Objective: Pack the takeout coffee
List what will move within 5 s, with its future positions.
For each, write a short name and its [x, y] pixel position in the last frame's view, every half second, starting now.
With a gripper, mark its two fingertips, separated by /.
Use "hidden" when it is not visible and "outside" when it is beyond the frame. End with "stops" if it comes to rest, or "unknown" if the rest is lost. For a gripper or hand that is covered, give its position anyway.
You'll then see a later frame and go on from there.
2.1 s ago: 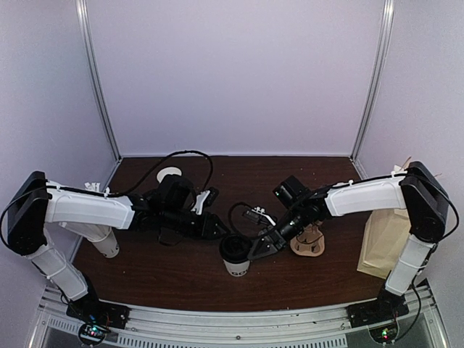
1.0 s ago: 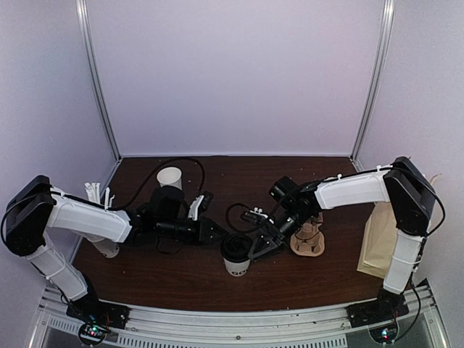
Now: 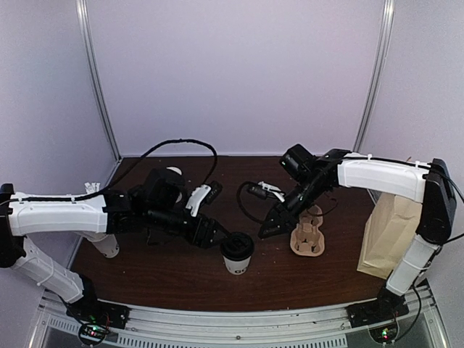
white coffee cup with black lid: [236, 254] [237, 254] [237, 252] [238, 246] [240, 246] [240, 246] [244, 248] [246, 249] stops
robot's left gripper: [217, 229]/[230, 237] [212, 252]/[226, 264] [214, 252]/[229, 266] [207, 236]/[222, 248] [198, 230]/[216, 237] [211, 238]/[226, 238] [214, 239]/[228, 239] [219, 237]/[233, 237] [223, 234]/[237, 234] [225, 233]/[238, 234] [228, 234]/[237, 235]
robot's right gripper: [260, 237]/[265, 229] [252, 234]/[256, 227] [246, 236]/[248, 232] [253, 242]/[254, 238] [262, 230]/[265, 229] [258, 230]/[262, 231] [254, 229]/[258, 232] [264, 222]/[268, 226] [268, 233]/[271, 237] [266, 240]/[269, 243] [266, 242]/[267, 245]

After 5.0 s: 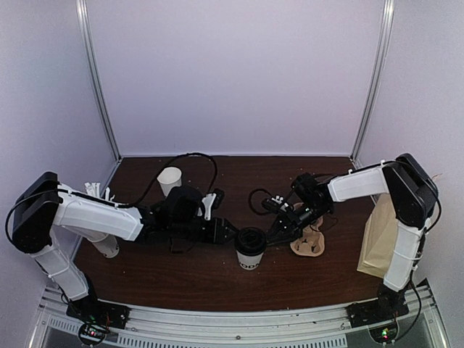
robot's left gripper: [228, 234]/[237, 235] [229, 232]/[238, 233] [229, 231]/[239, 233] [228, 231]/[238, 232] [227, 230]/[237, 231] [227, 231]/[237, 231] [227, 231]/[237, 232] [228, 232]/[238, 233] [222, 227]/[234, 230] [218, 211]/[234, 217] [199, 208]/[217, 215]
robot's right gripper: [266, 242]/[267, 245] [266, 241]/[269, 244] [266, 259]/[271, 255] [257, 257]/[262, 257] [256, 251]/[262, 255] [255, 252]/[262, 258] [257, 253]/[262, 259] [260, 252]/[264, 261] [261, 230]/[268, 234] [268, 221]/[275, 215] [260, 239]/[265, 215]

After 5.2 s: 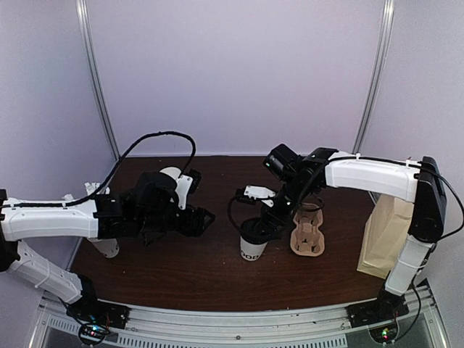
white coffee cup with black lid: [253, 240] [250, 239] [250, 239] [250, 239] [249, 238] [249, 238] [250, 238] [250, 238] [249, 238] [248, 233] [266, 186]
robot's left gripper: [196, 211]/[214, 218] [201, 219]/[220, 225] [224, 214]/[241, 216] [234, 219]/[247, 219] [235, 220]/[246, 220] [234, 222]/[245, 221] [233, 214]/[248, 216] [209, 184]/[227, 188] [190, 192]/[209, 196] [191, 193]/[210, 197] [189, 196]/[208, 199]
robot's right gripper: [256, 241]/[262, 217] [258, 242]/[264, 219] [272, 234]/[278, 230] [264, 237]/[268, 239] [261, 238]/[266, 242] [262, 240]/[267, 244] [267, 223]/[273, 220] [262, 233]/[268, 211] [252, 247]/[256, 223] [251, 242]/[256, 222] [264, 189]/[276, 178]

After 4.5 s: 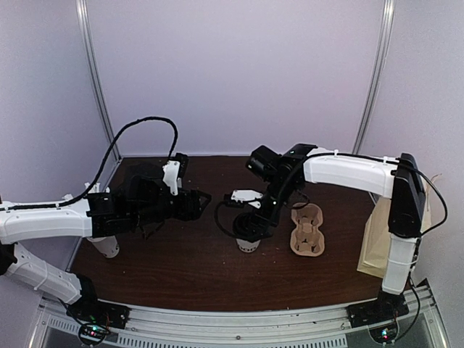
white coffee cup with black lid: [248, 233] [266, 186] [268, 188] stops
brown cardboard cup carrier: [307, 231] [307, 231] [307, 231] [307, 231] [307, 231] [307, 231] [307, 231] [304, 234] [259, 235] [195, 235] [188, 236]
robot's left gripper: [191, 193]/[210, 197] [189, 196]/[208, 199] [189, 198]/[208, 202] [202, 204]/[219, 209] [267, 222]/[280, 227] [266, 239]/[277, 245] [231, 244]/[244, 250] [226, 239]/[239, 245] [208, 231]/[222, 238] [142, 190]/[158, 194] [141, 197]/[158, 202]
robot's right gripper: [251, 240]/[256, 220] [264, 189]/[276, 178] [267, 186]/[283, 175] [308, 165]/[324, 147] [330, 193]/[343, 174] [319, 225]/[325, 213] [310, 238]/[316, 223] [304, 236]/[306, 226] [276, 243]/[275, 231] [201, 235]/[203, 223] [196, 235]/[199, 217]

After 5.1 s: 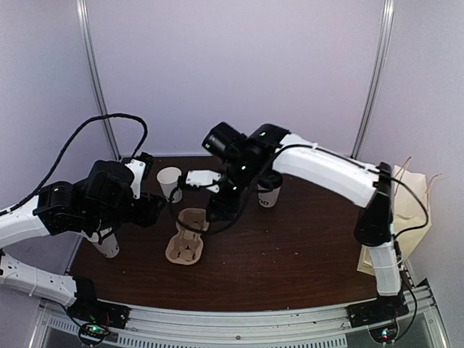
cream paper bag with handles: [394, 223] [394, 223] [394, 223] [394, 223] [388, 224] [379, 225] [329, 228] [321, 235] stops
robot's left gripper: [148, 195]/[165, 201] [180, 199]/[197, 208] [193, 205]/[210, 215] [195, 205]/[212, 215] [196, 208]/[213, 218] [197, 209]/[213, 218] [185, 204]/[202, 212] [171, 207]/[190, 214] [176, 225]/[191, 231] [182, 234]/[196, 239] [180, 234]/[194, 238]
robot's right gripper: [210, 220]/[214, 199] [330, 155]/[340, 135] [393, 144]/[406, 130] [402, 173]/[412, 161] [400, 175]/[402, 173] [367, 176]/[367, 176] [309, 184]/[309, 184] [290, 197]/[279, 172] [349, 155]/[354, 137] [363, 159]/[372, 147] [359, 163]/[368, 152]

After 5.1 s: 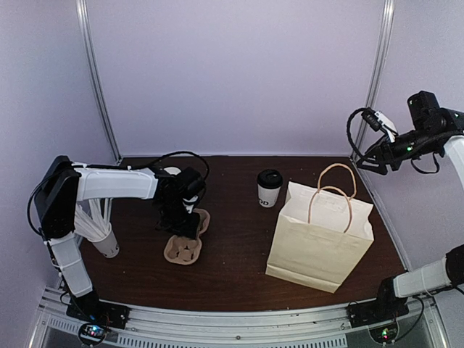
brown cardboard cup carrier: [187, 236] [187, 234] [184, 216] [181, 215] [185, 201] [181, 171] [169, 147] [184, 133] [233, 131] [253, 136] [261, 144]
cream paper bag with handles: [320, 236] [320, 236] [320, 236] [320, 236] [320, 236] [312, 234] [267, 231] [259, 225] stops
robot's left gripper: [181, 234]/[195, 238] [184, 235]/[193, 237] [180, 214]/[189, 216] [177, 212]/[185, 215] [181, 199]/[189, 202] [177, 170]/[184, 174] [162, 145]/[167, 150] [176, 133]/[179, 139] [229, 131]/[230, 137] [248, 136]/[249, 140] [254, 143]/[256, 147]
robot's right gripper: [358, 165]/[366, 155] [356, 167]/[364, 158] [361, 179]/[365, 168] [361, 192]/[360, 175] [350, 202]/[350, 191] [328, 199]/[328, 199] [275, 193]/[275, 192] [286, 170]/[281, 158] [327, 187]/[315, 171] [303, 227]/[286, 200] [301, 260]/[278, 228]

